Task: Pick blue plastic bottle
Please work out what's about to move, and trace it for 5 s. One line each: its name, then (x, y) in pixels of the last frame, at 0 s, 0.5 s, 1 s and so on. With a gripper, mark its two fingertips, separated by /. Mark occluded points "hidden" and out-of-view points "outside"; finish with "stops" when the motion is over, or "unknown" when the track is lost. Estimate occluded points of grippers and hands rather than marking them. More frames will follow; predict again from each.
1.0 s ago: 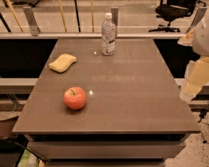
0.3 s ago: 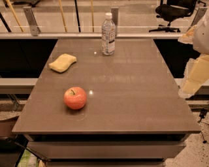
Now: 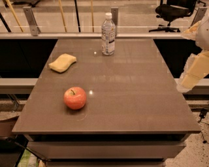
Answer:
robot gripper: (181, 90)/(182, 35) (168, 79)/(180, 30) (156, 69)/(177, 25) (145, 60)/(172, 22) (136, 54)/(165, 23) (132, 52)/(161, 25) (129, 50)/(158, 25) (125, 48)/(156, 25) (120, 46)/(152, 26) (115, 42)/(146, 25) (110, 39)/(140, 24)

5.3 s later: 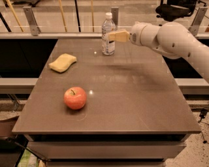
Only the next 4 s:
robot gripper: (106, 37)/(136, 23) (103, 37)/(130, 23) (101, 37)/(126, 23) (98, 39)/(121, 25) (98, 38)/(117, 26) (99, 36)/(112, 28) (100, 35)/(107, 29) (99, 34)/(107, 29) (99, 31)/(107, 26)

